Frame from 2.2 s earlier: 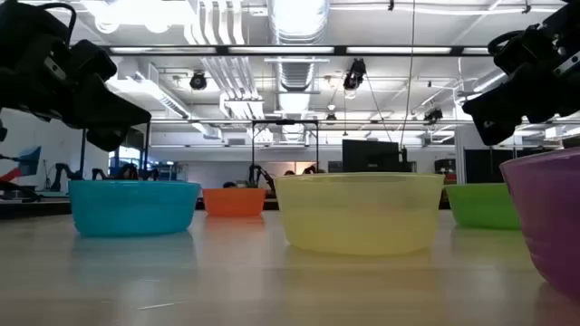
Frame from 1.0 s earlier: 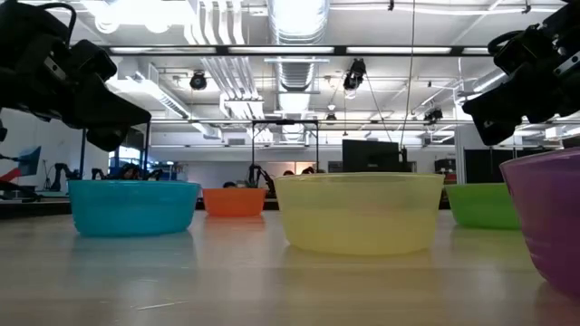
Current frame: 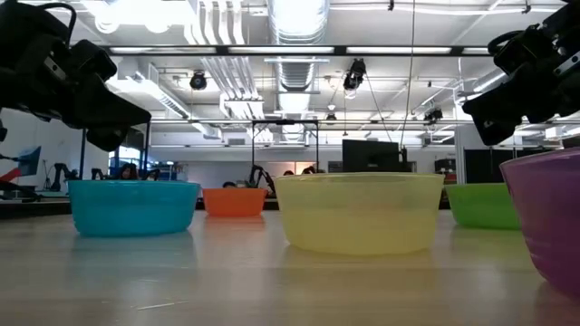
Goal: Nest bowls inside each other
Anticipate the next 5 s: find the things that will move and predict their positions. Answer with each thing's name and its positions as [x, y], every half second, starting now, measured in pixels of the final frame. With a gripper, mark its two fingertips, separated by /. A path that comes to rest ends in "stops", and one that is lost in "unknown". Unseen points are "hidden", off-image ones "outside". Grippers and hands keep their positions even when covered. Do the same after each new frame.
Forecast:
robot's right gripper: [464, 108]/[464, 108] [464, 108]/[464, 108] [464, 108]/[464, 108] [463, 105]/[463, 105] [462, 18]/[462, 18] outside [439, 14]/[439, 14] [418, 31]/[418, 31] outside [387, 96]/[385, 97] [389, 130]/[382, 132]

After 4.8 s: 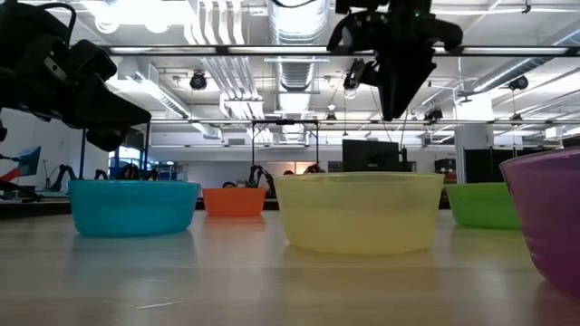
pink bowl: hidden hidden hidden hidden hidden hidden hidden [332, 177] [329, 152] [337, 73] [392, 25]
robot's right gripper: [393, 119]/[386, 121] [368, 138]/[364, 140] [377, 170]/[373, 172] [375, 180]/[372, 181] [375, 185]/[371, 186] [374, 205]/[371, 206] [372, 204]/[372, 204] [353, 186]/[353, 186] [345, 152]/[345, 152] [356, 66]/[356, 66] [425, 0]/[425, 0]

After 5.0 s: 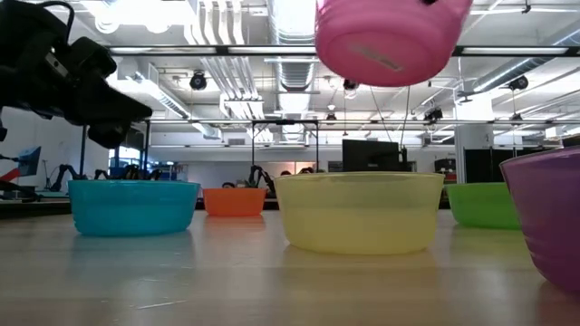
pink bowl: [392, 25] [367, 11] [359, 51] [357, 107] [350, 150] [345, 184] [345, 179] [344, 175] [345, 191] [345, 198] [344, 199]
yellow bowl: [359, 213] [359, 213] [359, 213] [357, 212] [353, 212] [350, 211] [349, 211] stops
robot's left gripper: [147, 119]/[147, 119] [143, 20]/[143, 20] [173, 2]/[173, 2] [225, 69]/[225, 68] [223, 37]/[223, 37] [216, 45]/[216, 45] [209, 39]/[209, 39] stops
robot's right gripper: [425, 0]/[425, 0] outside [394, 36]/[394, 36] [398, 94]/[398, 94] [396, 121]/[396, 121] [387, 203]/[386, 203] [378, 197]/[377, 196] [385, 190]/[374, 187] [385, 161]/[371, 160] [389, 148]/[379, 148] [419, 147]/[405, 150]

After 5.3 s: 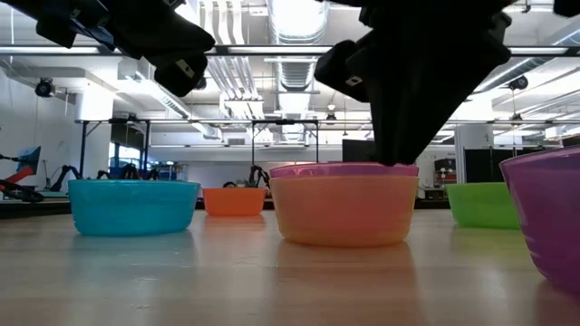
pink bowl: [344, 199] [332, 199] [321, 199] stops
yellow bowl: [344, 210] [333, 209] [322, 208] stops
blue bowl: [134, 207] [134, 207] [134, 207] [134, 207] [134, 207] [134, 207] [135, 207] [137, 207] [129, 201] [135, 166] [243, 68]
robot's left gripper: [209, 39]/[209, 39] [209, 39]/[209, 39] [205, 44]/[205, 44] [150, 3]/[150, 3] outside [162, 93]/[149, 90] [109, 164]/[87, 166] [110, 183]/[89, 183] [95, 201]/[93, 201] [96, 148]/[96, 148] [229, 40]/[229, 39]
robot's right gripper: [399, 162]/[387, 163] [377, 170]/[368, 170] [417, 157]/[408, 157] [412, 55]/[408, 56] [433, 12]/[430, 16] outside outside/[438, 4] [440, 6]/[436, 12] [440, 6]/[436, 11] [440, 7]/[436, 13] [451, 10]/[445, 16]

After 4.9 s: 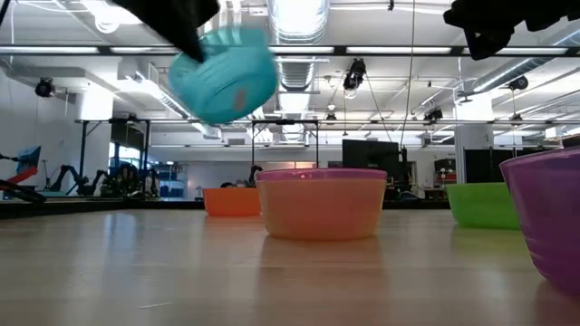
blue bowl: [223, 75] [295, 61] [318, 94] [324, 134] [324, 151] [317, 172] [317, 182] [316, 190] stops
robot's left gripper: [201, 59]/[201, 59] [256, 54]/[256, 54] [279, 105]/[279, 105] [268, 142]/[268, 142] [277, 151]/[277, 151] [271, 165]/[271, 165] [284, 155]/[269, 159] [266, 116]/[254, 121] [235, 138]/[230, 142] [228, 150]/[228, 148] [226, 186]/[225, 187]
robot's right gripper: [451, 10]/[445, 16] [460, 50]/[455, 55] [463, 62]/[458, 66] [463, 61]/[458, 66] [463, 61]/[458, 66] [463, 60]/[458, 65] [463, 60]/[458, 65] [463, 61]/[459, 66] [465, 71]/[461, 75] [466, 78]/[462, 82] [469, 93]/[465, 97]

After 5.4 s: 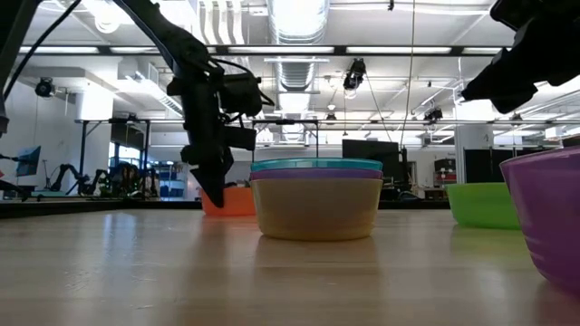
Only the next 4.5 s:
orange bowl: [231, 201] [213, 192] [230, 126] [274, 17] [292, 59] [310, 100] [311, 123] [311, 127] stops
robot's left gripper: [222, 199]/[221, 199] [211, 186]/[211, 186] [218, 126]/[218, 126] [232, 27]/[232, 27] [271, 110]/[271, 110] [266, 135]/[266, 135] [260, 141]/[260, 141] [264, 145]/[264, 145] [261, 145]/[261, 145] [267, 144]/[267, 144]

